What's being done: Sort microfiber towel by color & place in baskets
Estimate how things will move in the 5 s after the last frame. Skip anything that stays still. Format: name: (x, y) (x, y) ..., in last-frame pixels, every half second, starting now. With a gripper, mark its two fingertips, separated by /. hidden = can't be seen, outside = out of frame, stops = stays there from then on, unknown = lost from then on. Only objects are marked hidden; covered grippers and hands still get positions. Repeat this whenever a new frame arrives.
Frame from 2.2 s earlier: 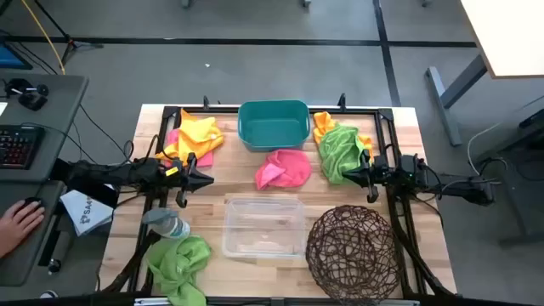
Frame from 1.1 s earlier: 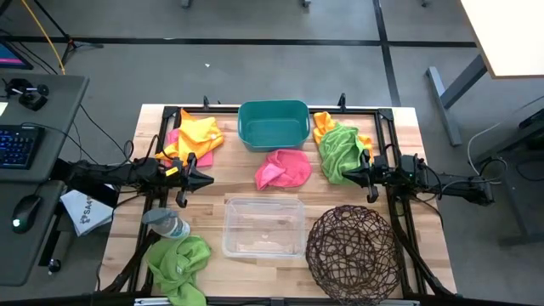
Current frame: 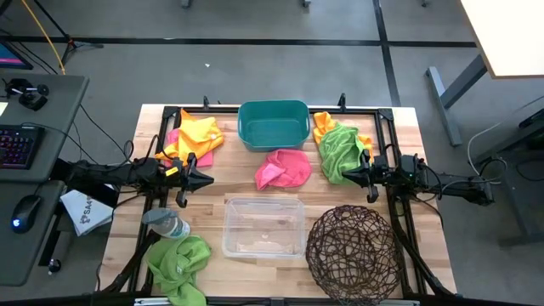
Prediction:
green microfiber towel: (343, 156) (343, 156) (343, 156) (343, 156) (343, 156) (343, 156) (339, 146) (312, 102) (277, 110) (280, 115) (282, 120)
robot's right gripper: (342, 174)/(342, 174) (342, 174)/(342, 174) (342, 174)/(342, 174) (367, 141)/(367, 141) (339, 152)/(350, 150) (334, 148)/(347, 152) (340, 125)/(341, 125) (317, 74)/(317, 74) (281, 87)/(281, 87) (274, 105)/(274, 105) (288, 102)/(288, 102)

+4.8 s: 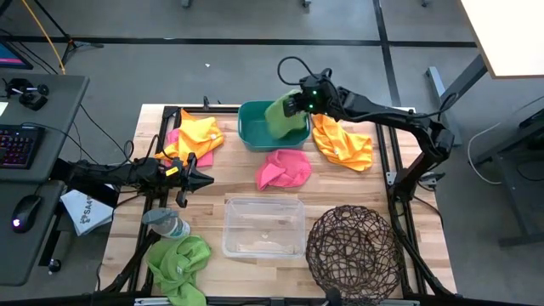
green microfiber towel: (285, 116) (277, 127) stops
robot's left gripper: (214, 181)/(214, 182) (214, 181)/(214, 182) (214, 181)/(214, 182) (214, 181)/(214, 182) (214, 181)/(214, 182) (214, 181)/(214, 182) (200, 151)/(200, 152) (229, 148)/(229, 152) (238, 182)/(234, 196) (219, 233)/(216, 249) (193, 258)/(187, 272)
robot's right gripper: (290, 97)/(290, 97) (280, 113)/(280, 113) (276, 121)/(280, 120) (277, 124)/(284, 119) (280, 136)/(281, 135) (284, 121)/(284, 121) (285, 103)/(291, 101) (297, 96)/(305, 93) (310, 114)/(318, 109) (316, 127)/(323, 120) (315, 129)/(322, 123)

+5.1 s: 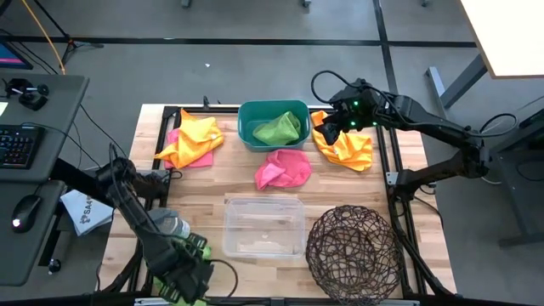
green microfiber towel: (179, 262) (179, 262) (181, 263) (197, 258) (240, 188) (268, 105) (271, 113) (271, 124) (267, 125) stops
robot's left gripper: (193, 263)/(186, 277) (195, 256)/(189, 269) (197, 254)/(195, 260) (198, 262)/(198, 262) (231, 147)/(231, 147) (269, 88)/(269, 88) (263, 100)/(263, 100) (268, 131)/(268, 132) (265, 118)/(269, 127) (246, 176)/(247, 189) (201, 256)/(192, 270)
robot's right gripper: (315, 129)/(322, 122) (315, 127)/(323, 121) (315, 127)/(323, 121) (315, 127)/(322, 121) (312, 123)/(319, 117) (309, 119)/(316, 114) (309, 118)/(317, 113) (310, 114)/(318, 110) (310, 114)/(318, 110) (308, 122)/(315, 117) (308, 123)/(314, 117)

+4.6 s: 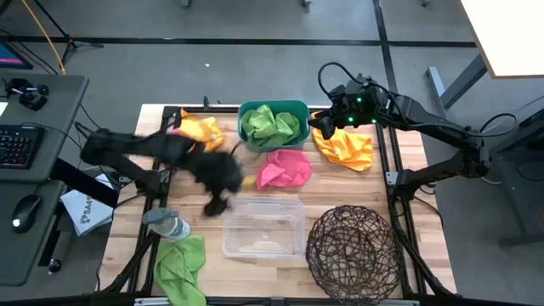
orange microfiber towel: (342, 144) (342, 144) (342, 144) (342, 144) (342, 144) (342, 144) (341, 145) (340, 149) (330, 140) (297, 159) (283, 207)
robot's left gripper: (235, 196)/(233, 210) (195, 265)/(185, 278) (185, 282)/(176, 293) (187, 282)/(178, 293) (225, 215)/(222, 229) (255, 126)/(259, 137) (243, 118)/(247, 126) (225, 91)/(229, 100) (205, 75)/(209, 84) (200, 68)/(205, 76) (199, 62)/(205, 71)
robot's right gripper: (308, 123)/(315, 117) (308, 123)/(314, 117) (308, 123)/(315, 117) (308, 123)/(315, 117) (320, 133)/(328, 126) (334, 148)/(344, 145) (332, 145)/(343, 143) (340, 151)/(341, 150) (328, 110)/(328, 110) (322, 135)/(322, 135) (285, 193)/(285, 193)

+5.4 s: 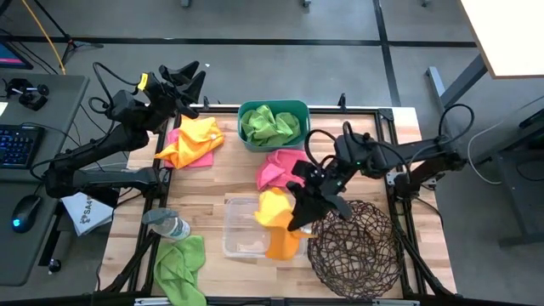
orange microfiber towel: (280, 224) (282, 235) (272, 235) (266, 234) stops
robot's left gripper: (199, 62)/(205, 71) (199, 62)/(205, 71) (199, 62)/(205, 71) (209, 76)/(208, 84) (235, 121)/(232, 132) (232, 105)/(236, 119) (236, 105)/(240, 118) (238, 109)/(245, 119) (199, 129)/(207, 135) (194, 135)/(202, 141) (199, 135)/(199, 136)
robot's right gripper: (290, 229)/(290, 229) (276, 212)/(276, 212) (265, 198)/(265, 198) (260, 229)/(260, 229) (271, 224)/(271, 224) (271, 234)/(276, 226) (283, 232)/(289, 217) (329, 187)/(342, 172) (330, 193)/(342, 187) (319, 197)/(329, 191) (319, 196)/(329, 190)

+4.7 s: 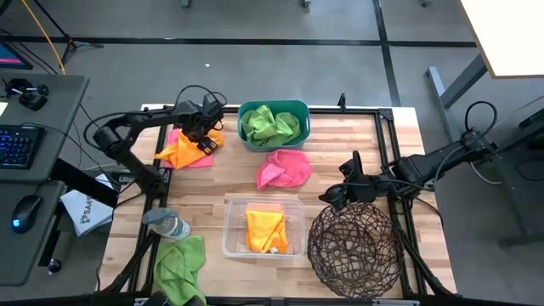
orange microfiber towel: (191, 144) (196, 128) (222, 158) (253, 201) (271, 223) (262, 229) stops
robot's left gripper: (194, 139)/(201, 145) (198, 123)/(198, 123) (195, 89)/(195, 89) (252, 178)/(252, 178) (265, 211)/(265, 211) (248, 229)/(248, 229) (251, 221)/(249, 231) (228, 153)/(229, 166) (199, 159)/(205, 168) (205, 157)/(210, 167) (209, 162)/(209, 163)
robot's right gripper: (319, 197)/(329, 191) (319, 196)/(329, 190) (319, 195)/(328, 188) (320, 181)/(330, 172) (319, 178)/(329, 168) (320, 179)/(329, 168) (319, 178)/(330, 168) (318, 176)/(328, 167) stops

